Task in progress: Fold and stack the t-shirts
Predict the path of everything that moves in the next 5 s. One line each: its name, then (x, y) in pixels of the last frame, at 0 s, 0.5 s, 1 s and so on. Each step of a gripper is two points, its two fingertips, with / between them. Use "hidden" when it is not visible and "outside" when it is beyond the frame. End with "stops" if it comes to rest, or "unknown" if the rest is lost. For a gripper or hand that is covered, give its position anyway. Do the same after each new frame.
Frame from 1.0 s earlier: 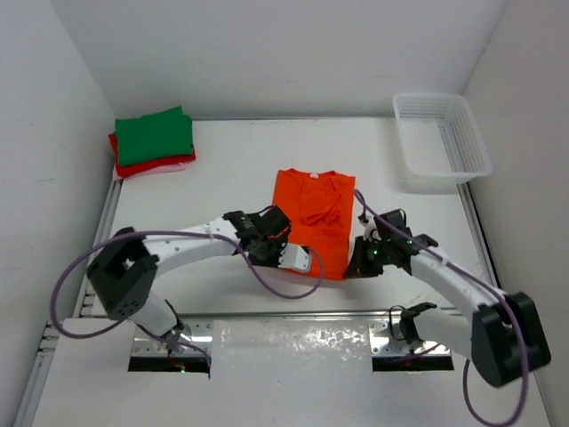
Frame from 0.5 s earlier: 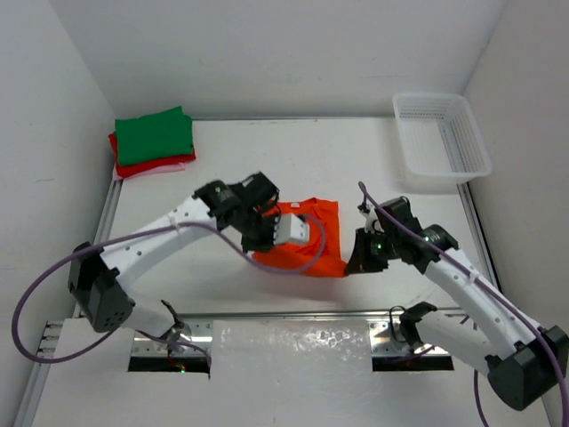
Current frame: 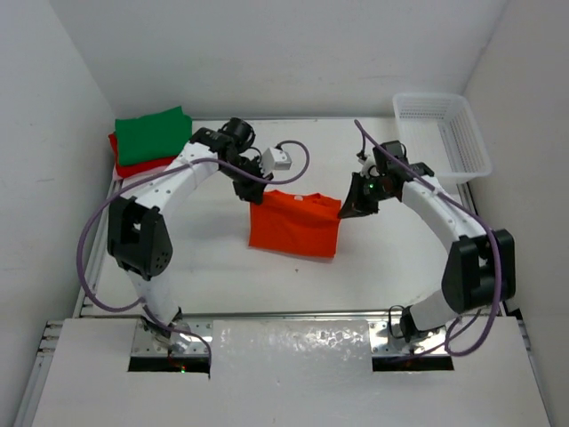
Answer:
orange t-shirt: (294, 224) (298, 211) (301, 208) (301, 207) (301, 207) (301, 207) (301, 206) (295, 199) (290, 194) stops
robot's left gripper: (263, 203)/(263, 204) (269, 186)/(270, 188) (273, 169)/(278, 174) (256, 146)/(268, 153) (275, 171)/(286, 178) (277, 180)/(278, 181) (276, 170)/(277, 171) (260, 162)/(262, 163) (251, 166)/(256, 168) (221, 120)/(249, 129) (240, 205)/(265, 205)
robot's right gripper: (341, 216)/(341, 216) (341, 199)/(341, 199) (342, 176)/(349, 179) (349, 167)/(360, 169) (336, 190)/(346, 191) (336, 192)/(338, 192) (334, 190)/(334, 190) (327, 176)/(327, 176) (322, 173)/(330, 173) (326, 167)/(343, 167) (324, 193)/(341, 195)

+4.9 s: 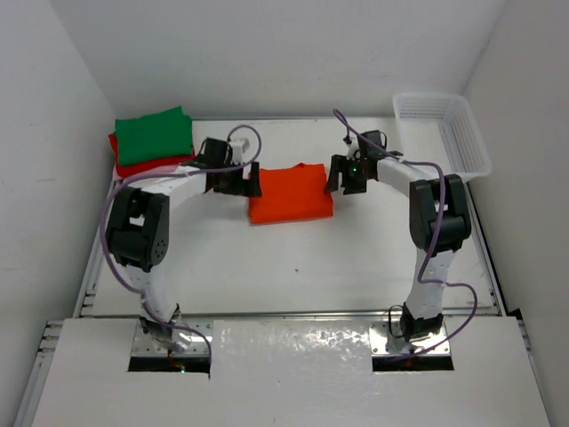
orange t-shirt: (290, 194) (271, 186) (251, 179) (232, 171) (206, 142) (170, 123) (155, 128) (154, 137) stops
robot's left gripper: (237, 190)/(262, 193) (259, 198)/(278, 194) (267, 199)/(268, 198) (212, 166)/(214, 166) (192, 127)/(194, 127) (154, 101)/(156, 101) (138, 135)/(139, 135) (109, 148)/(134, 143) (69, 139)/(104, 137) (123, 253)/(155, 252) (118, 256)/(150, 255)
robot's right gripper: (326, 191)/(343, 192) (321, 198)/(337, 200) (317, 197)/(333, 200) (325, 195)/(341, 198) (328, 199)/(346, 201) (335, 199)/(353, 200) (337, 192)/(356, 194) (334, 193)/(353, 194) (346, 207)/(369, 208) (368, 245)/(398, 246) (370, 242)/(400, 242)

